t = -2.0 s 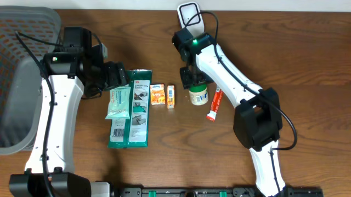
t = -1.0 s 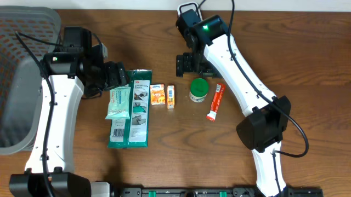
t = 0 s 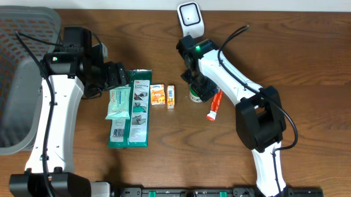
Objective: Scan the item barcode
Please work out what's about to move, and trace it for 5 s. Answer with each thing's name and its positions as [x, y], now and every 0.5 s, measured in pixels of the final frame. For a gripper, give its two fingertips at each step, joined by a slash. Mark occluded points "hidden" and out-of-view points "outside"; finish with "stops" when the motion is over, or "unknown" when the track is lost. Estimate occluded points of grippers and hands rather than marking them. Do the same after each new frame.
robot's right gripper: [192, 83]/[206, 100] [190, 85]/[205, 96] [189, 87]/[204, 90] [186, 93]/[207, 81] [184, 75]/[210, 72] [185, 83]/[204, 89] [189, 88]/[203, 93] [190, 69]/[206, 68] [181, 13]/[198, 7] outside outside

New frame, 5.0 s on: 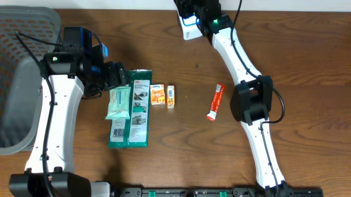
small jar with green lid: hidden hidden hidden [253, 47] [277, 63] [304, 80] [310, 90] stops
robot's right gripper: outside outside outside [242, 46]/[260, 45] [269, 66]/[285, 68] [299, 79]/[314, 85] [295, 89]/[319, 101] [306, 46]/[328, 61] [247, 42]/[257, 48] [212, 87]/[217, 88] [215, 106]/[221, 107]

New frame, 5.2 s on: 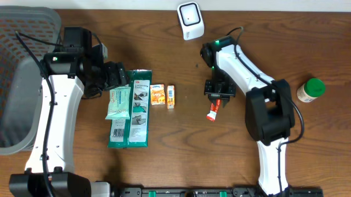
red stick sachet: [216, 102] [217, 103] [218, 103] [218, 103] [218, 103] [219, 104] [226, 102] [232, 95] hidden hidden [196, 4]
robot's right gripper: [217, 106]/[223, 106] [217, 95]/[235, 100] [210, 112]/[219, 117] [213, 110]/[221, 115] [218, 110]/[224, 113] [216, 112]/[216, 112] [227, 106]/[227, 106] [237, 97]/[237, 97] [231, 94]/[231, 94] [233, 52]/[233, 52] [209, 24]/[209, 24]

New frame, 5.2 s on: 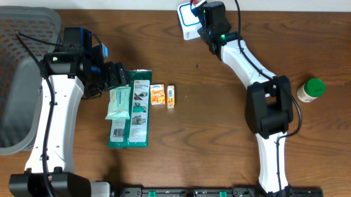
red stick sachet: [196, 4] [196, 8] hidden hidden hidden hidden [214, 32] [213, 31] [239, 47] [278, 72] [288, 93]
robot's right gripper: [212, 22]/[212, 22] [213, 25]/[213, 25] [207, 30]/[207, 30] [207, 32]/[207, 32] [207, 31]/[207, 31] [222, 22]/[222, 22] [222, 37]/[236, 35] [212, 42]/[219, 41] [234, 54]/[234, 54] [281, 88]/[281, 88] [278, 92]/[302, 92]

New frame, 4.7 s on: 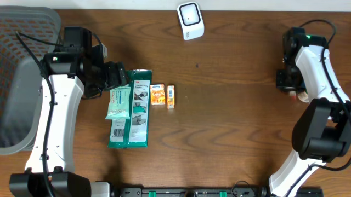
red stick sachet: [292, 81] [286, 101] [287, 101] [291, 101] stops
robot's right gripper: [287, 92]/[296, 92] [270, 93]/[283, 94] [267, 107]/[271, 108] [286, 110]/[289, 110] [227, 80]/[238, 82] [169, 92]/[182, 92] [157, 96]/[165, 93] [158, 91]/[158, 91] [164, 97]/[164, 97] [179, 94]/[185, 92] [173, 97]/[181, 95]

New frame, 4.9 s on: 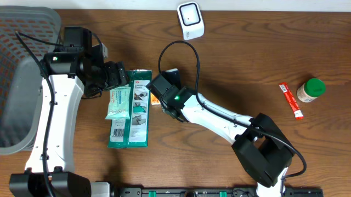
narrow orange and white pack: hidden hidden hidden [191, 94] [193, 94] [194, 95] [201, 72] [201, 41] [194, 23] [187, 5] [194, 9]
robot's right gripper: [171, 97]/[180, 95] [179, 101]/[188, 99] [183, 100]/[192, 96] [185, 103]/[191, 99] [188, 102]/[192, 99] [192, 102]/[192, 102] [200, 81]/[200, 81] [202, 42]/[202, 42] [187, 12]/[187, 12] [190, 9]/[190, 9] [197, 15]/[197, 15]

